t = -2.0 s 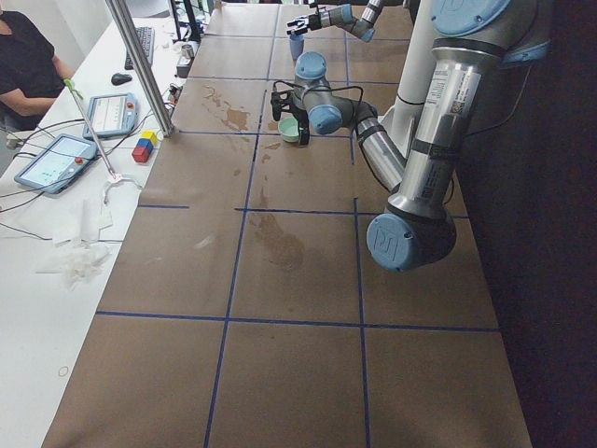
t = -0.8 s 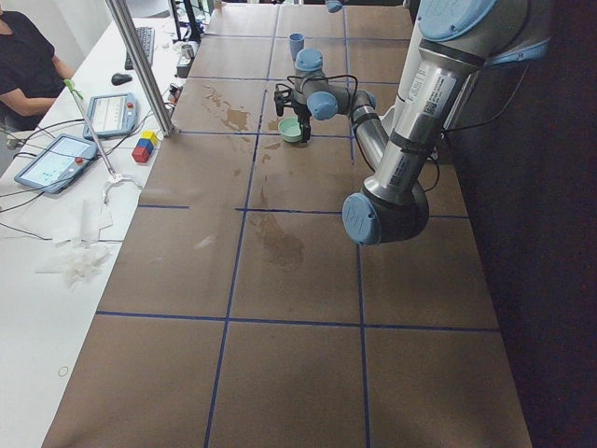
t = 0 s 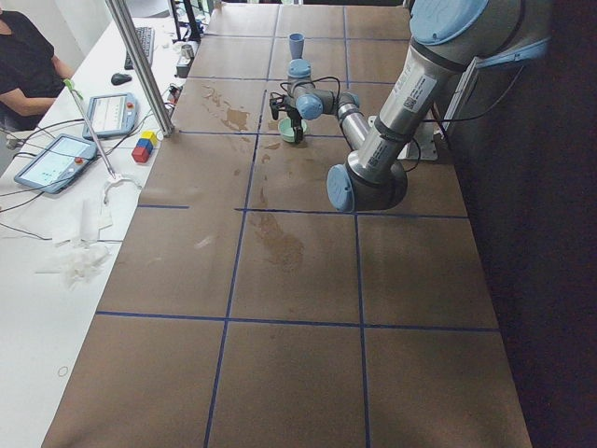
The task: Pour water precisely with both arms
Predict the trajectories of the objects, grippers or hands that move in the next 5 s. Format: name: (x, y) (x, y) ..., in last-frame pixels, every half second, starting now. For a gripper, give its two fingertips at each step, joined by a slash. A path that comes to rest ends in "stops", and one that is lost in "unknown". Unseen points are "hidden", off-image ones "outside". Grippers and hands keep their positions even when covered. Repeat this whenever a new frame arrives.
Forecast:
light green bowl: (291, 130) (291, 130) (291, 130) (291, 130) (291, 129) (290, 129) (289, 133) (287, 139) (284, 158) (282, 175) (280, 192)
robot's left gripper: (298, 143)/(295, 128) (297, 145)/(294, 133) (298, 144)/(296, 133) (300, 145)/(299, 137) (299, 141)/(299, 141) (295, 140)/(295, 139) (294, 144)/(294, 143) (293, 155)/(293, 154) (290, 175)/(290, 174) (287, 194)/(287, 193) (285, 211)/(285, 211)
robot's right gripper: outside outside (297, 1)/outside outside outside outside stops

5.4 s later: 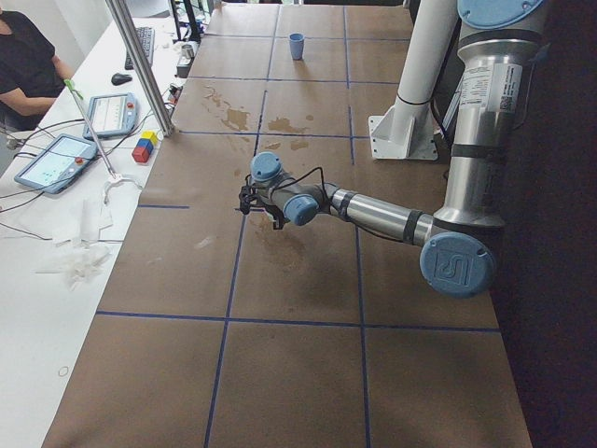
light green bowl: (279, 205) (280, 219) (281, 234) (282, 248) (282, 250) stops
robot's left gripper: (283, 224)/(283, 223) (281, 239)/(281, 238) (280, 251)/(280, 250) (280, 261)/(280, 260) (282, 269)/(282, 268) (282, 275)/(283, 272) (280, 280)/(281, 259) (270, 276)/(271, 251) (258, 272)/(260, 243) (254, 277)/(256, 247) (252, 302)/(257, 270)

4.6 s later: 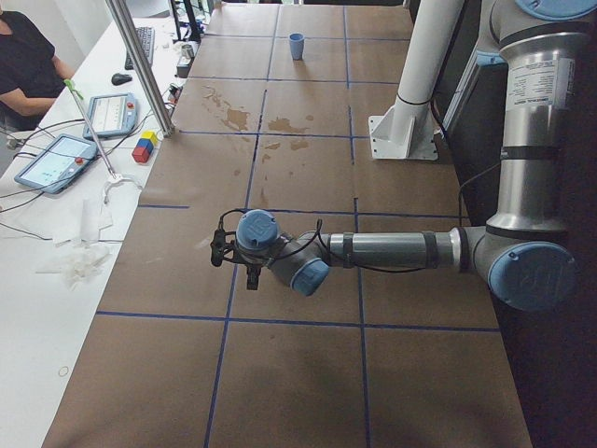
robot's left gripper: (254, 281)/(256, 250) (252, 303)/(257, 271) (260, 304)/(266, 270) (282, 314)/(286, 279) (294, 314)/(298, 280) (298, 313)/(302, 278) (299, 311)/(303, 277) (304, 315)/(308, 280) stops
robot's right gripper: outside outside outside outside outside (320, 0)/outside stops

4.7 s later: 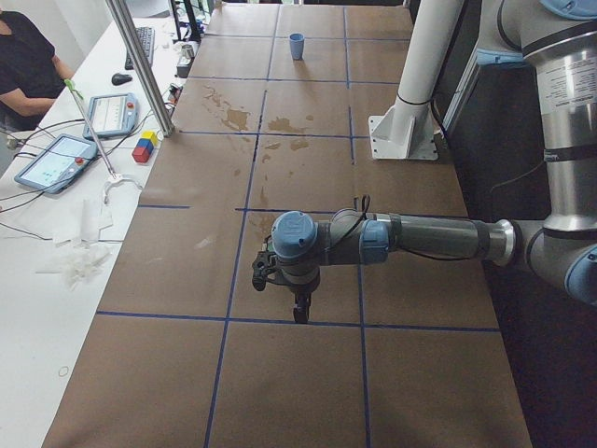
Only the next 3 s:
robot's left gripper: (305, 316)/(309, 283) (302, 316)/(306, 282) (302, 315)/(306, 282) (303, 318)/(307, 284) (300, 322)/(304, 289) (296, 320)/(298, 287) (290, 319)/(293, 286)

